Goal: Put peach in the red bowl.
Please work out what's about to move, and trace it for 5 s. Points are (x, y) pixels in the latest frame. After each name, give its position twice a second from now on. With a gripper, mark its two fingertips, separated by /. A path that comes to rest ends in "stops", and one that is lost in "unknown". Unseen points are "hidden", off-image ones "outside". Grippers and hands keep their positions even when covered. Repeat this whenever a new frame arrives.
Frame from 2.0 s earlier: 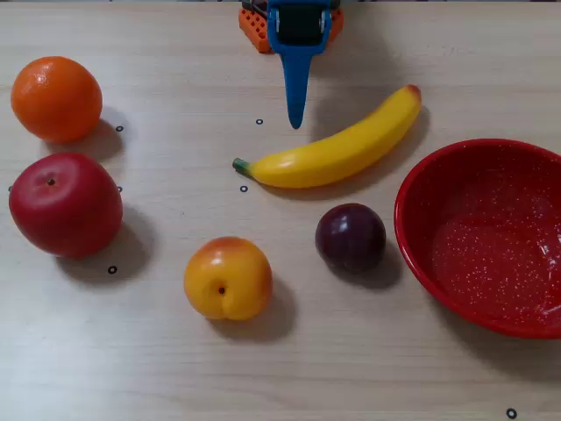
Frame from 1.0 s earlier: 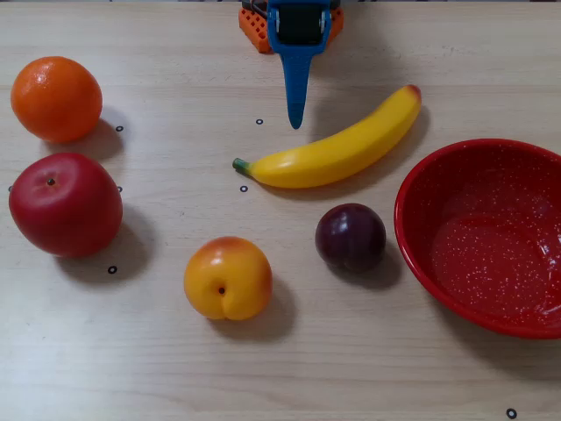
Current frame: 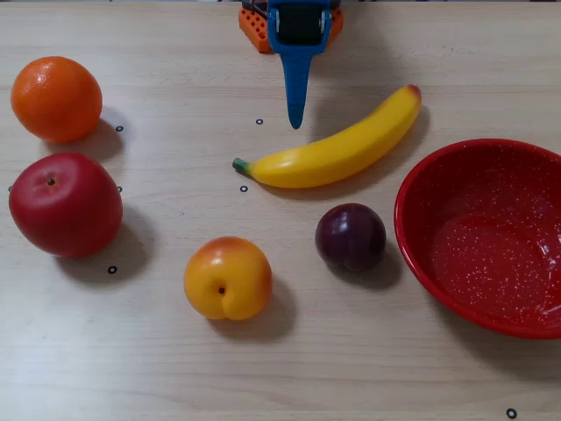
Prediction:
blue gripper: (295, 127)/(295, 122) (295, 127)/(295, 122) (294, 127)/(294, 122) (280, 98)/(280, 95) (253, 60)/(254, 59) (220, 69)/(222, 66) (198, 131)/(200, 116) (209, 229)/(210, 188) (230, 289)/(224, 222) (236, 313)/(227, 234) (238, 331)/(227, 242)

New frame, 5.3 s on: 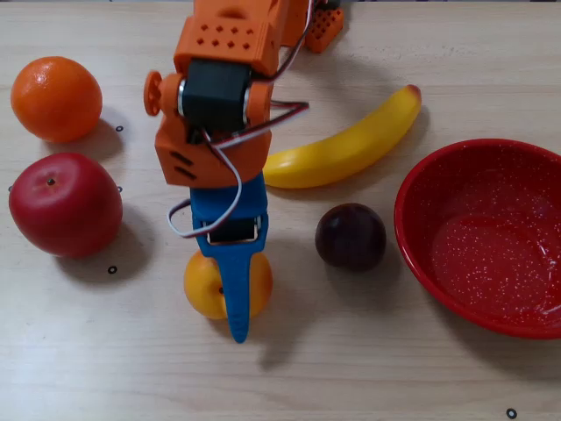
yellow peach: (228, 278) (228, 278) (228, 278) (228, 278) (229, 277) (231, 277) (231, 279) (231, 267) (233, 250) (259, 212) (301, 159)
blue gripper: (239, 341)/(227, 247) (239, 346)/(227, 248) (239, 347)/(227, 248) (239, 345)/(227, 248) (239, 342)/(227, 248) (240, 338)/(228, 249) (241, 337)/(228, 251) (243, 324)/(229, 239) (245, 307)/(229, 225) (278, 267)/(249, 188) (330, 211)/(282, 136)

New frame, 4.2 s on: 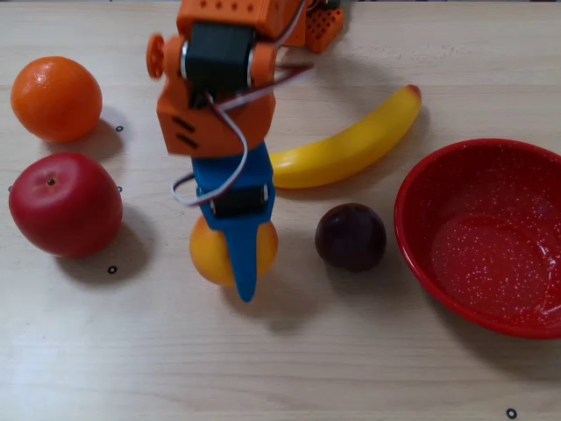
yellow peach: (233, 244) (276, 191) (318, 138) (419, 99) (498, 111) (482, 183) (490, 218) (514, 228) (538, 238) (543, 240) (543, 240)
blue gripper: (246, 301)/(230, 219) (299, 245)/(263, 167) (351, 189)/(295, 115) (466, 146)/(381, 83) (553, 152)/(450, 101) (534, 221)/(440, 177) outside outside outside (297, 76)/(294, 73) (297, 115)/(295, 111)

